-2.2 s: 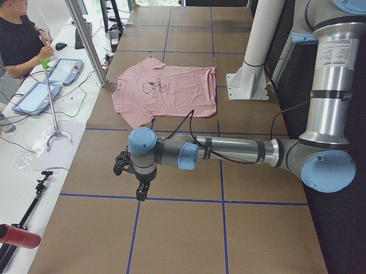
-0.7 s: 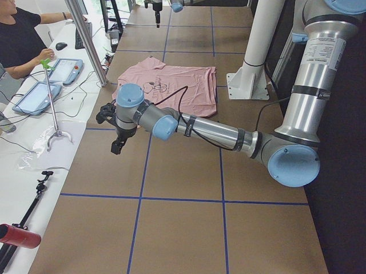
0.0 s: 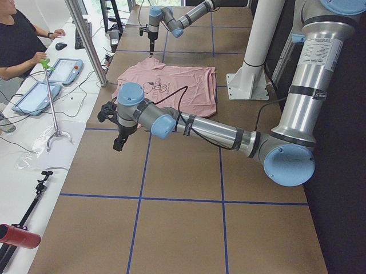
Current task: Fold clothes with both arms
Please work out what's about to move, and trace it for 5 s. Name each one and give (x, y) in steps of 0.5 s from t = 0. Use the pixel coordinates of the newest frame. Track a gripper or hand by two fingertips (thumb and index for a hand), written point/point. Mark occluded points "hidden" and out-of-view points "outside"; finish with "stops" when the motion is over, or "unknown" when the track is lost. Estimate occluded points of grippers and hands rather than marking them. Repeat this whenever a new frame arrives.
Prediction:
human hand on the right: (59, 36)/(65, 34) (59, 36)/(65, 34) (52, 42)/(56, 41) (45, 47)/(48, 47) stops
robot's left gripper: (120, 149)/(130, 134) (119, 148)/(129, 132) (119, 148)/(129, 132) (119, 148)/(129, 132) (119, 148)/(129, 132) (119, 148)/(129, 133) (119, 149)/(129, 133) (119, 149)/(129, 133) (118, 147)/(129, 131) (130, 126)/(135, 112) (135, 120)/(136, 107)
robot's right gripper: (151, 56)/(151, 50) (152, 60)/(152, 54) (151, 60)/(151, 55) (151, 60)/(151, 57) (150, 59)/(150, 58) (148, 59)/(148, 59) (148, 67)/(148, 67) (145, 72)/(145, 72) (145, 75)/(145, 71) (153, 65)/(154, 59) (158, 45)/(160, 39)

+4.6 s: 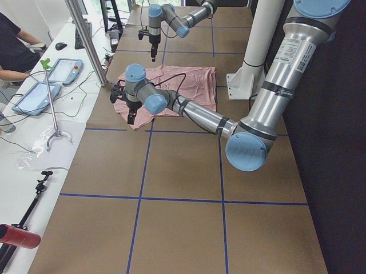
robot's left gripper: (132, 124)/(136, 110) (134, 121)/(135, 109) (133, 128)/(134, 117) (135, 132)/(136, 121) (135, 132)/(136, 122) (134, 126)/(135, 125) (135, 111)/(135, 111) (141, 93)/(141, 92) (143, 93)/(143, 90) (151, 94)/(150, 83) (165, 97)/(165, 85)
robot's right gripper: (154, 62)/(156, 56) (159, 43)/(160, 37) (162, 39)/(163, 33) (162, 39)/(163, 33) (162, 39)/(163, 33) (162, 39)/(163, 33) (163, 39)/(164, 33) (163, 39)/(164, 33) (163, 39)/(164, 33) (170, 40)/(171, 35) (188, 52)/(190, 47)

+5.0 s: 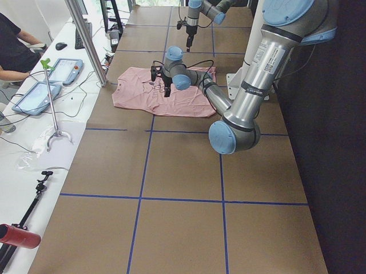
robot's left gripper: (165, 97)/(164, 85) (172, 100)/(172, 87) (173, 100)/(173, 88) (173, 100)/(173, 87) (172, 100)/(173, 88) (174, 102)/(173, 90) (192, 109)/(187, 98) (209, 114)/(202, 104) (216, 118)/(209, 109) (215, 116)/(210, 111) (212, 111)/(212, 111)
robot's right gripper: (187, 52)/(189, 47) (208, 65)/(210, 60) (213, 71)/(214, 65) (213, 72)/(215, 66) (212, 70)/(212, 68) (212, 69)/(212, 69) (211, 66)/(211, 66) stops

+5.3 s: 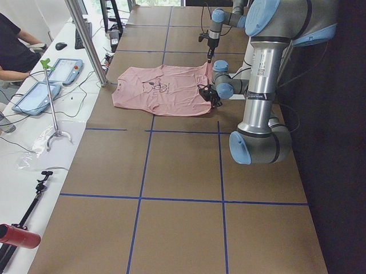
pink T-shirt: (165, 90) (172, 88) (180, 86) (184, 84) (178, 85) (172, 87) (168, 87) (165, 87) stops
robot's left gripper: (212, 109)/(212, 108) (216, 103)/(216, 102) (229, 91)/(229, 91) (230, 86)/(230, 86) (203, 87)/(203, 87) (180, 90)/(180, 90) (159, 93)/(158, 93) (146, 102)/(145, 102) (143, 101)/(143, 101) (144, 97)/(144, 97) (145, 100)/(142, 95)
robot's right gripper: (209, 64)/(209, 64) (215, 58)/(215, 57) (229, 50)/(229, 50) (222, 48)/(222, 48) (198, 50)/(198, 50) (179, 50)/(179, 50) (163, 53)/(164, 53) (154, 56)/(154, 56) (153, 57)/(153, 56) (152, 58)/(153, 58) (151, 59)/(154, 56)

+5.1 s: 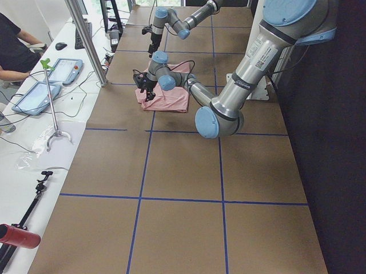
pink T-shirt: (164, 88) (164, 88) (164, 88) (164, 88) (164, 88) (164, 88) (170, 85) (179, 81) (187, 77) stops
robot's left gripper: (146, 101)/(142, 94) (147, 100)/(142, 89) (148, 97)/(142, 86) (149, 95)/(143, 84) (149, 95)/(143, 84) (149, 96)/(144, 85) (149, 96)/(144, 85) (149, 95)/(144, 84) (150, 96)/(144, 85) (158, 95)/(152, 84) (184, 97)/(177, 88)
robot's right gripper: (151, 58)/(155, 54) (163, 58)/(168, 55) (181, 63)/(184, 59) (184, 66)/(187, 61) (184, 66)/(187, 62) (184, 66)/(186, 64) (184, 64)/(184, 64) (195, 59)/(195, 59) (219, 60)/(219, 60) (226, 60)/(226, 59) (212, 56)/(214, 52)

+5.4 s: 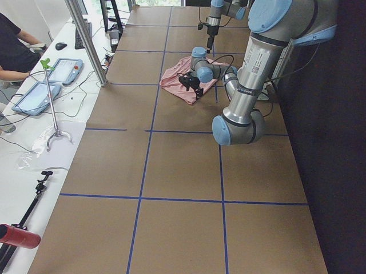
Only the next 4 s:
pink T-shirt: (190, 78) (190, 78) (190, 78) (190, 78) (188, 78) (184, 80) (179, 82) (174, 83) (171, 85)
robot's left gripper: (197, 100)/(188, 92) (198, 103)/(190, 96) (196, 104)/(189, 98) (192, 102)/(191, 102) (188, 102)/(188, 102) (171, 101)/(171, 101) (148, 94)/(148, 94) (137, 91)/(137, 90) (132, 95)/(132, 93)

